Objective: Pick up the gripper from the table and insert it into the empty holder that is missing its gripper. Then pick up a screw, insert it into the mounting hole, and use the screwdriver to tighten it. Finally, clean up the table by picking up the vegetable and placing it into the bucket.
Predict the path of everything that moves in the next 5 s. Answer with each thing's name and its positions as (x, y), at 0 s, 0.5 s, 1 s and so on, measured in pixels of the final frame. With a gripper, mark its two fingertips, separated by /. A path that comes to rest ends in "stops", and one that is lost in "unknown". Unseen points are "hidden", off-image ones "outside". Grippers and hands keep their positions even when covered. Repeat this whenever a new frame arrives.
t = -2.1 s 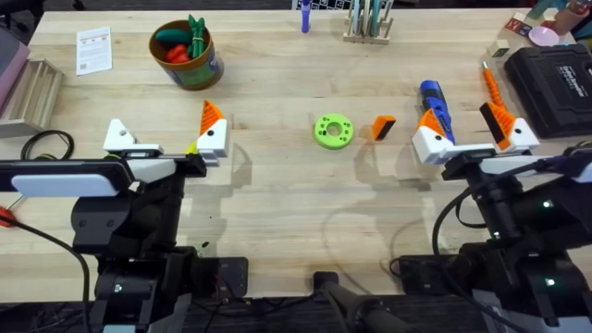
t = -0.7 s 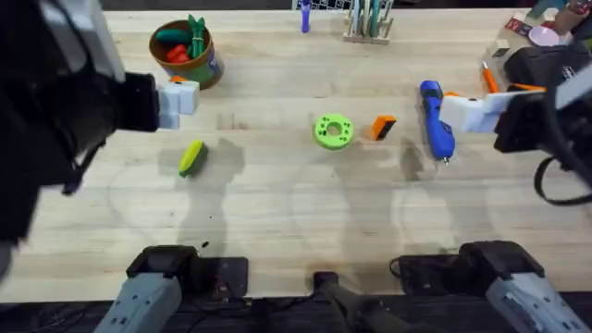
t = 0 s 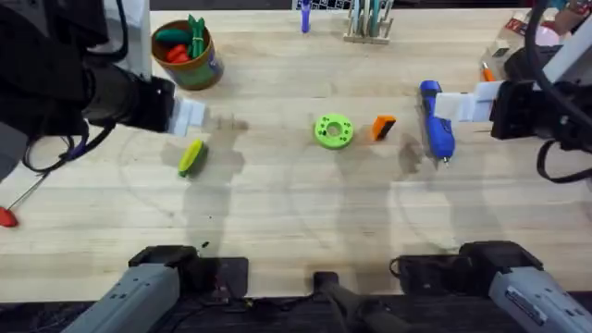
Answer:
robot's left gripper: (133, 98)/(191, 110) (153, 146)/(200, 160) (175, 153)/(211, 164) (203, 163)/(203, 163) (206, 157)/(206, 157) (188, 96)/(188, 96) (164, 88)/(211, 101) (164, 88)/(211, 100) (165, 83)/(213, 93) (110, 53)/(183, 70) (81, 40)/(167, 61)
robot's right gripper: (444, 96)/(498, 92) (444, 95)/(499, 91) (444, 97)/(498, 93) (443, 98)/(498, 94) (443, 98)/(498, 94) (443, 98)/(498, 93) (442, 108)/(495, 103) stops

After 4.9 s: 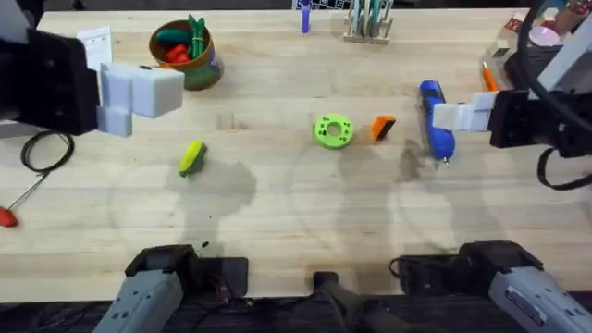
robot's left gripper: (83, 51)/(167, 71) (130, 35)/(202, 58) (157, 65)/(223, 90) (171, 85)/(230, 103) (200, 106)/(248, 122) (220, 110)/(265, 135) (268, 139)/(297, 183) (273, 144)/(299, 190) stops

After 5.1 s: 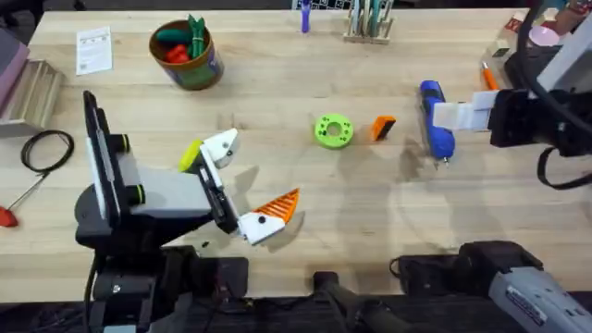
orange gripper fingertip with black pad: (383, 128) (383, 128) (383, 128) (383, 128) (383, 128) (383, 128) (383, 128) (381, 128) (378, 128) (381, 110) (383, 75)
robot's right gripper: (442, 106)/(495, 102) (425, 116)/(475, 114) (394, 106)/(444, 100) (377, 119)/(422, 114) (361, 124)/(402, 123) (364, 125)/(397, 124) (370, 126)/(399, 125) (374, 122)/(392, 121) (385, 121)/(385, 121) (385, 110)/(385, 110) (413, 60)/(413, 60)

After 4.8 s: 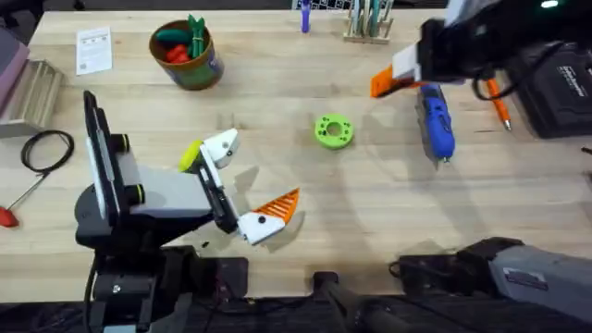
orange gripper fingertip with black pad: (385, 83) (381, 62) (350, 76) (316, 98) (301, 117) (295, 136) (279, 140) (270, 145) (261, 150) (254, 153) (253, 150)
robot's right gripper: (397, 80)/(397, 80) (412, 52)/(412, 52) (368, 96)/(368, 96) (334, 106)/(334, 106) (320, 121)/(320, 121) (317, 127)/(317, 127) (294, 132)/(294, 132) (284, 142)/(284, 142) (274, 143)/(274, 143) (271, 145)/(271, 145) (269, 140)/(269, 140)

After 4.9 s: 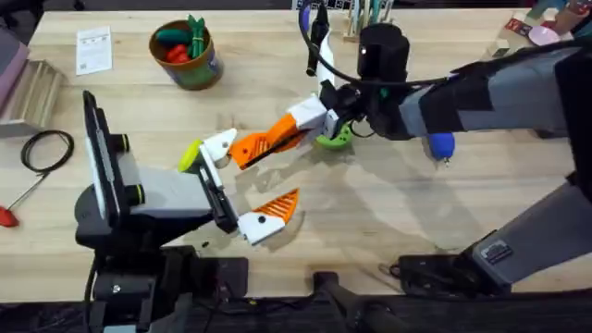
orange gripper fingertip with black pad: (253, 150) (249, 149) (243, 147) stops
robot's right gripper: (270, 141)/(270, 141) (263, 140)/(263, 140) (257, 137)/(257, 137) (253, 138)/(253, 138) (250, 139)/(250, 139) (249, 139)/(249, 139) (240, 125)/(252, 146) (277, 84)/(290, 112) (335, 94)/(372, 91) (326, 126)/(355, 103) (321, 135)/(342, 119)

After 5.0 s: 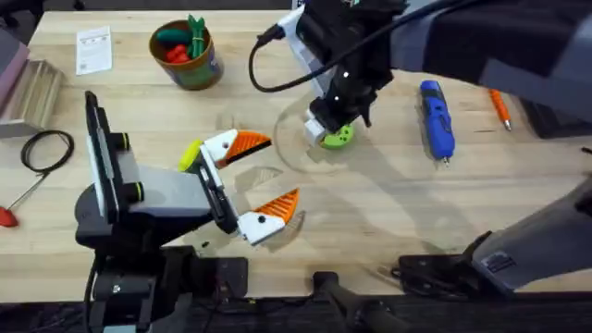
robot's right gripper: (321, 135)/(342, 119) (319, 136)/(330, 128) (321, 135)/(328, 130) (323, 136)/(326, 133) (325, 133)/(325, 133) (330, 124)/(330, 124) (341, 97)/(341, 97) (288, 74)/(288, 74) (244, 105)/(244, 105) (233, 113)/(233, 113) (227, 124)/(227, 124)

